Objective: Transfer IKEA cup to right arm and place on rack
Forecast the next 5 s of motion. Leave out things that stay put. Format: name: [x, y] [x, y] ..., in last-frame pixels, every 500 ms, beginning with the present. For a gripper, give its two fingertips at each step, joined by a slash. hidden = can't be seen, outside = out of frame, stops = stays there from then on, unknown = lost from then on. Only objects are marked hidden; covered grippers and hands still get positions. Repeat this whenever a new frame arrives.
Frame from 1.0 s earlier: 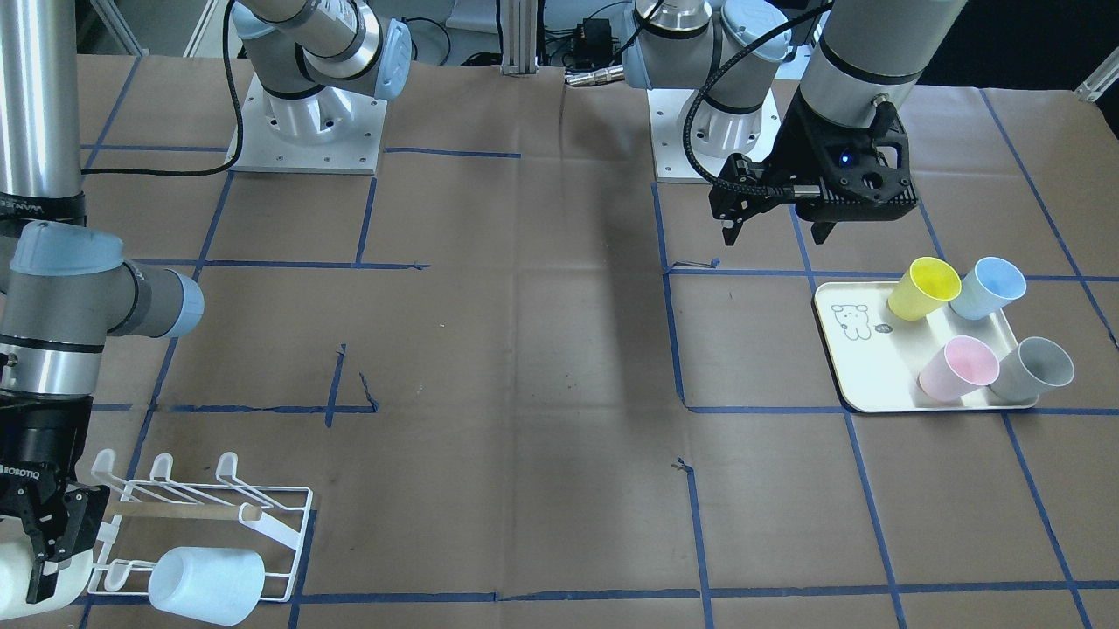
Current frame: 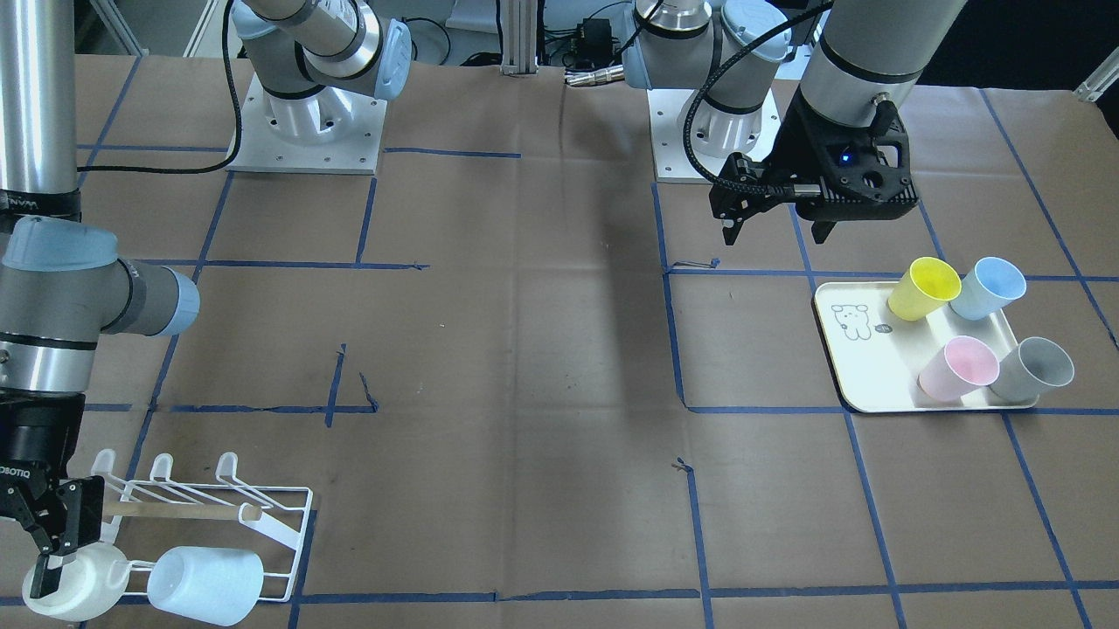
robot's right gripper: [40, 592]/outside [18, 572]/outside [90, 486]/outside [244, 363]/[153, 382] [297, 332]/[213, 350] [327, 319]/[249, 324] [342, 285]/[265, 280] [345, 227]/[261, 229] [344, 192]/[259, 198] [324, 183]/[238, 181] [325, 188]/[240, 187]

